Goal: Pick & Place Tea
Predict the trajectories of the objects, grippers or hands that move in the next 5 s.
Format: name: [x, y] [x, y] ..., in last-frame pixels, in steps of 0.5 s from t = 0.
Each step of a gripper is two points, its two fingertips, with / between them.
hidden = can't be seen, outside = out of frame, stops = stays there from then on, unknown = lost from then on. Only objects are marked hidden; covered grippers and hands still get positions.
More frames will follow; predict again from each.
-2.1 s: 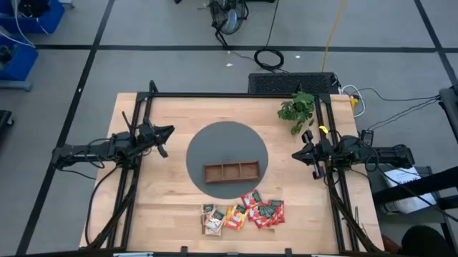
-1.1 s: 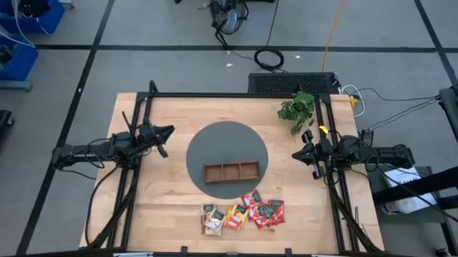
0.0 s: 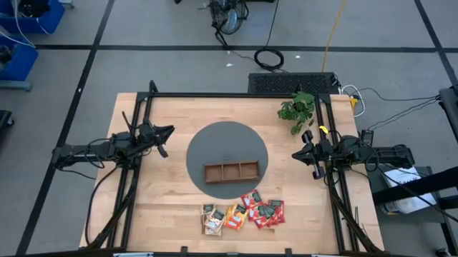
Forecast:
robot's left gripper: [175, 127]/[176, 128] [175, 127]/[176, 128] [175, 127]/[176, 128] [175, 127]/[176, 128] [175, 127]/[176, 128] [175, 127]/[176, 128] [175, 127]/[176, 128] [174, 126]/[175, 128] [176, 128]/[177, 130] [190, 145]/[191, 148] [235, 169]/[235, 170]

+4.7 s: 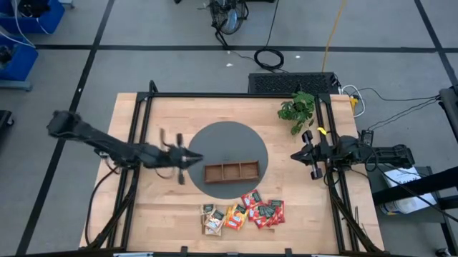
red tea packet: [276, 209] [276, 209] [276, 209] [276, 209] [276, 209] [276, 209] [275, 209] [275, 209] [276, 208] [275, 197] [259, 173]
robot's left gripper: [206, 157]/[207, 160] [241, 178]/[241, 178] [237, 206]/[237, 207] [238, 200]/[238, 200] [238, 197]/[238, 199] [238, 197]/[238, 199] [238, 197]/[238, 199] [238, 197]/[238, 199] [235, 196]/[235, 198] [224, 189]/[224, 191] [218, 183]/[218, 184]
robot's right gripper: [289, 158]/[289, 158] [290, 161]/[290, 161] [293, 181]/[293, 181] [289, 195]/[289, 194] [285, 200]/[284, 193] [281, 205]/[282, 198] [279, 210]/[279, 203] [280, 209]/[280, 205] [278, 202]/[278, 202] [278, 192]/[278, 192] [264, 168]/[264, 168]

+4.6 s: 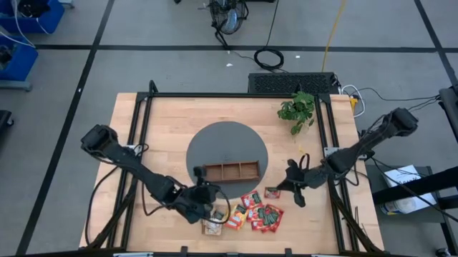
red tea packet: [272, 193] [256, 168] [248, 161] stops
robot's left gripper: [221, 186]/[221, 188] [217, 183]/[217, 185] [217, 183]/[217, 185] [217, 183]/[217, 185] [216, 183]/[217, 185] [215, 178]/[216, 179] [211, 191]/[211, 191] [207, 177]/[207, 177] [211, 186]/[211, 186] [225, 204]/[225, 204] [233, 222]/[233, 223]
robot's right gripper: [276, 188]/[276, 188] [260, 164]/[260, 164] [250, 156]/[250, 156] [251, 156]/[251, 156] [254, 160]/[254, 159] [258, 151]/[260, 145] [264, 148]/[264, 147] [264, 145]/[264, 145] [264, 153]/[264, 153] [253, 186]/[253, 186] [241, 198]/[240, 198]

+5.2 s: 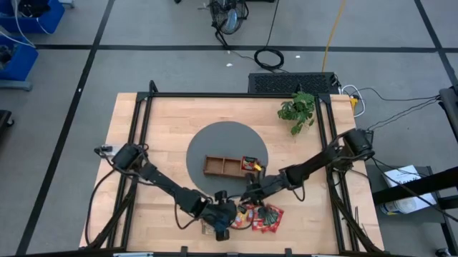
yellow tea packet: [238, 216] [238, 216] [239, 218] [240, 218] [240, 217] [241, 216] [244, 214] [254, 218] [255, 214] [255, 207] [249, 202]
robot's left gripper: [235, 218]/[235, 218] [232, 214]/[232, 214] [232, 213]/[232, 213] [232, 213]/[233, 213] [234, 210]/[234, 211] [235, 210]/[235, 210] [237, 208]/[237, 211] [239, 202]/[239, 209] [246, 196]/[246, 204] [246, 184]/[246, 199] [245, 183]/[245, 199]
robot's right gripper: [240, 204]/[239, 201] [243, 207]/[241, 202] [247, 216]/[244, 209] [250, 222]/[246, 214] [248, 219]/[246, 214] [247, 214]/[247, 213] [244, 203]/[244, 203] [255, 208]/[255, 208] [263, 200]/[263, 200] [262, 200]/[262, 200] [256, 197]/[256, 197]

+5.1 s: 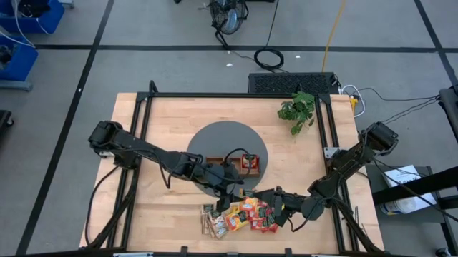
yellow tea packet: [248, 201] [249, 199] [249, 195] [246, 191] hidden hidden hidden hidden hidden [235, 163] [230, 161]
robot's left gripper: [245, 183]/[245, 199] [247, 190]/[247, 193] [247, 191]/[247, 191] [238, 184]/[238, 184] [234, 179]/[234, 179] [234, 179]/[234, 179] [234, 178]/[234, 178] [234, 176]/[234, 177] [226, 172]/[228, 181] [215, 182]/[218, 191] [209, 189]/[212, 199]
robot's right gripper: [255, 195]/[255, 195] [253, 191]/[253, 191] [254, 189]/[254, 189] [257, 180]/[258, 178] [257, 192]/[256, 186] [245, 181]/[244, 171] [238, 182]/[238, 175] [238, 176]/[238, 176] [240, 166]/[240, 166] [234, 159]/[234, 159] [232, 157]/[232, 157]

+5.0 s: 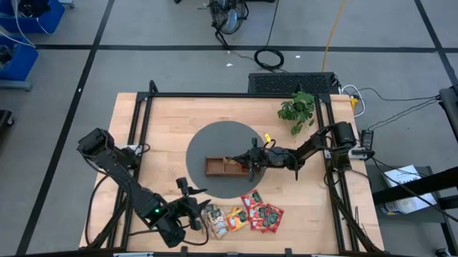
robot's left gripper: [209, 189]/[212, 199] [210, 189]/[213, 199] [210, 190]/[213, 200] [211, 198]/[213, 208] [219, 232]/[219, 242] [219, 243]/[219, 244] [221, 240]/[221, 240] [219, 235]/[219, 235] [220, 233]/[220, 233] [218, 229]/[219, 229] [219, 227]/[219, 227]
robot's right gripper: [232, 157]/[232, 157] [233, 159]/[233, 158] [232, 157]/[233, 152] [241, 185]/[240, 179] [245, 202]/[243, 198] [234, 209]/[232, 206] [238, 216]/[235, 212] [222, 219]/[219, 214] [222, 211]/[219, 206] stops

